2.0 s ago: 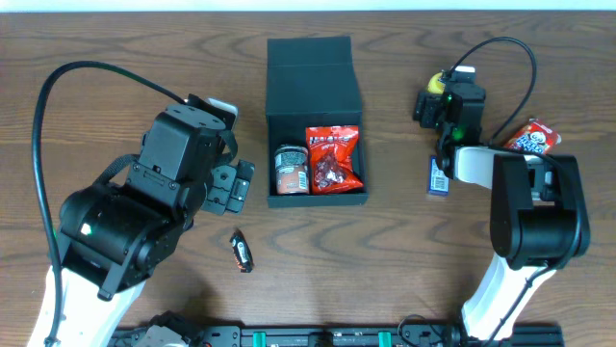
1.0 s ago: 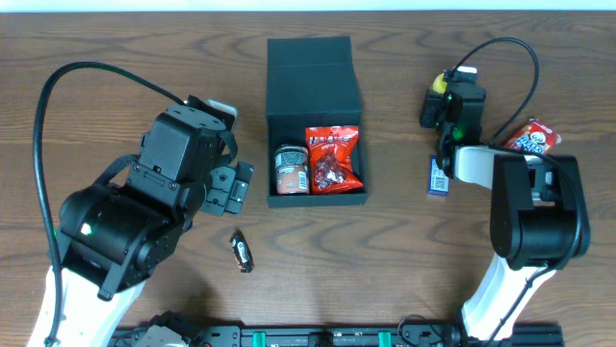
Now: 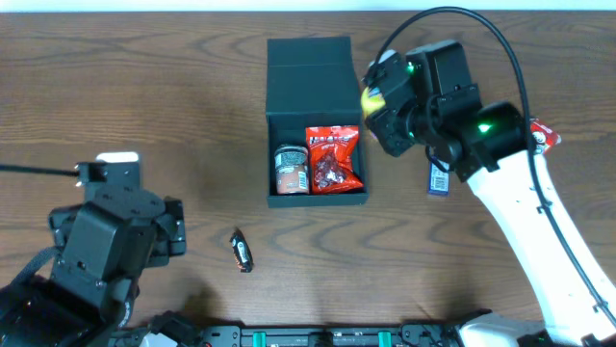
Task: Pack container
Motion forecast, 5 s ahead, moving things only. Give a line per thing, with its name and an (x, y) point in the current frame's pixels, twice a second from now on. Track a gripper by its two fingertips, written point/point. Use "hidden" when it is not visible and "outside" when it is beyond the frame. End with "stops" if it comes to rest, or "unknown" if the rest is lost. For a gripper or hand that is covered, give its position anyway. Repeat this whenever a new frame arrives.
yellow candy bottle: (376, 113) (349, 118) (325, 122) (301, 128) (294, 134) (293, 136) stops
robot's left gripper: (93, 206)/(165, 201) (87, 220)/(159, 210) (87, 222)/(158, 212) (86, 222)/(158, 213) (87, 222)/(158, 213) (87, 222)/(158, 212) (87, 222)/(158, 213) (87, 222)/(158, 213) (87, 222)/(158, 213) (91, 223)/(162, 215) (96, 223)/(166, 215)
robot's right gripper: (369, 123)/(392, 106) (345, 131)/(357, 105) (330, 134)/(335, 111) (302, 137)/(300, 113) (299, 135)/(296, 113) (302, 141)/(299, 119) (302, 149)/(298, 108) (292, 140)/(290, 94) (312, 88)/(342, 35) (427, 64)/(490, 66) (488, 108)/(547, 129)

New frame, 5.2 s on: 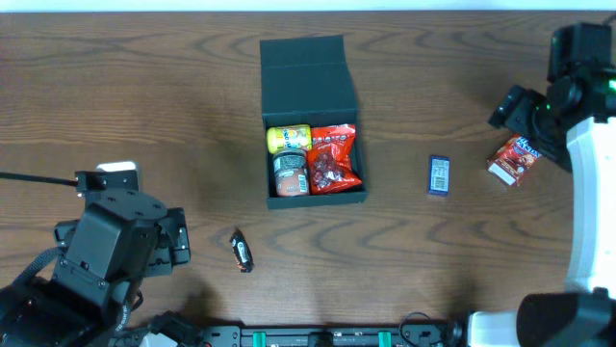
red Hello Panda box: (524, 151) (524, 151) (524, 151) (524, 151) (524, 151) (523, 153) (523, 142) (523, 131) (451, 127) (365, 131) (346, 141)
robot's left gripper: (101, 221)/(171, 213) (110, 217)/(179, 210) (111, 217)/(179, 209) (111, 214)/(180, 207) (112, 212)/(181, 205) (112, 212)/(181, 205) (112, 212)/(181, 205) (112, 212)/(181, 205) (112, 213)/(181, 205) (119, 219)/(186, 214) (120, 224)/(187, 219)
robot's right gripper: (503, 120)/(553, 151) (519, 112)/(555, 149) (509, 135)/(540, 168) (509, 131)/(539, 164) (503, 145)/(529, 173) (507, 151)/(525, 170) (511, 155)/(521, 165) (501, 147)/(508, 156) (482, 105)/(491, 111) (335, 148)/(344, 147) (330, 153)/(339, 153)

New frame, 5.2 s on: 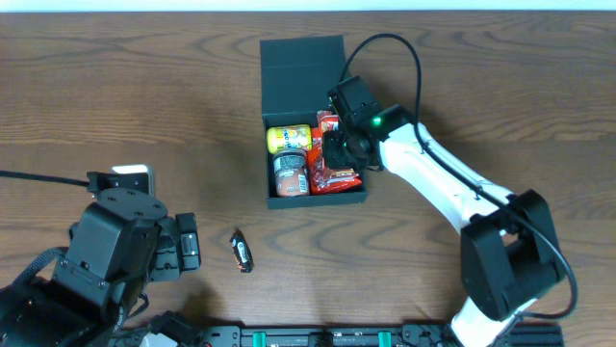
red Hello Panda box: (338, 146) (346, 151) stops
robot's left gripper: (120, 225)/(187, 220) (119, 225)/(187, 220) (119, 226)/(186, 221) (114, 230)/(182, 225) (142, 230)/(204, 227) stops
robot's right gripper: (331, 158)/(339, 158) (340, 163)/(348, 164) (321, 160)/(364, 163) (335, 141)/(385, 144) (421, 154)/(476, 170) (436, 159)/(481, 177) (420, 170)/(462, 183) (424, 172)/(465, 184) (425, 174)/(460, 184) (431, 176)/(453, 182) (435, 177)/(450, 181)

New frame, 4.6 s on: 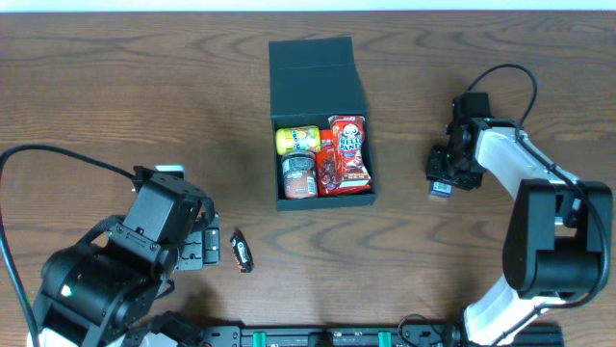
small blue pack: (443, 177) (443, 178) (443, 171) (393, 164) (340, 166) (327, 170) (327, 174) (324, 177) stops
robot's left gripper: (144, 226)/(205, 225) (144, 226)/(205, 225) (144, 226)/(205, 224) (144, 225)/(206, 224) (148, 225)/(209, 224) (151, 226)/(211, 225) (152, 225)/(212, 224) (152, 225)/(212, 224) (150, 229)/(210, 228) (147, 258)/(205, 252) (198, 251)/(244, 238)
robot's right gripper: (433, 177)/(451, 182) (435, 177)/(450, 181) (436, 180)/(451, 184) (379, 163)/(395, 166) (326, 172)/(341, 174) (317, 171)/(333, 173) (319, 173)/(335, 173) (311, 173)/(337, 172) (284, 165)/(331, 160) (354, 166)/(414, 161) (403, 213)/(461, 217)

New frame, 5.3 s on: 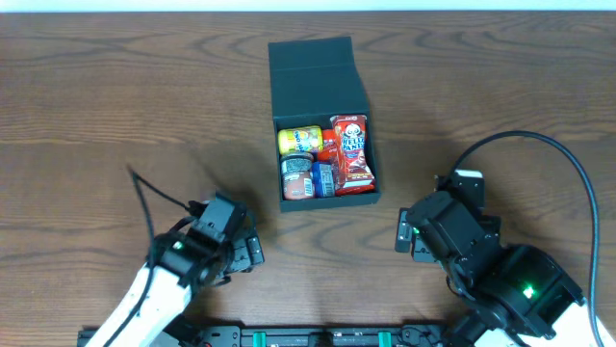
robot's left gripper: (209, 260)/(253, 247) (217, 263)/(260, 250) (229, 260)/(250, 254) (235, 256)/(247, 252) (239, 253)/(245, 251) (245, 248)/(247, 248) (278, 170)/(279, 170) (320, 145)/(321, 145) (326, 147)/(330, 147) (316, 146)/(336, 146) (204, 85)/(248, 72)

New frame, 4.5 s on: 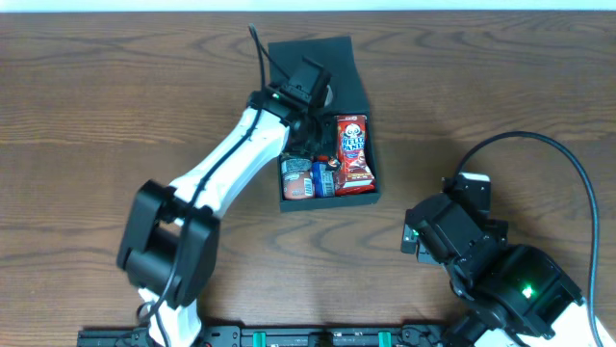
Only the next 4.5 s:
dark green box with hinged lid: (321, 125) (321, 125) (321, 125) (323, 125) (331, 124) (333, 137) (334, 149) (335, 157) stops
robot's left gripper: (316, 146)/(336, 146) (204, 85)/(248, 72) (247, 106)/(273, 89) (283, 101)/(306, 85) (301, 83)/(318, 75) (315, 69)/(321, 72) (311, 85)/(322, 86) (294, 113)/(321, 131) (257, 172)/(297, 197) (236, 227)/(279, 245)
robot's right gripper: (413, 217)/(472, 224) (413, 214)/(470, 223) (412, 213)/(470, 222) (412, 212)/(469, 221) (412, 211)/(470, 221) (414, 210)/(472, 220) (421, 206)/(479, 219) (424, 203)/(482, 217) (393, 187)/(447, 198) (353, 186)/(402, 190)

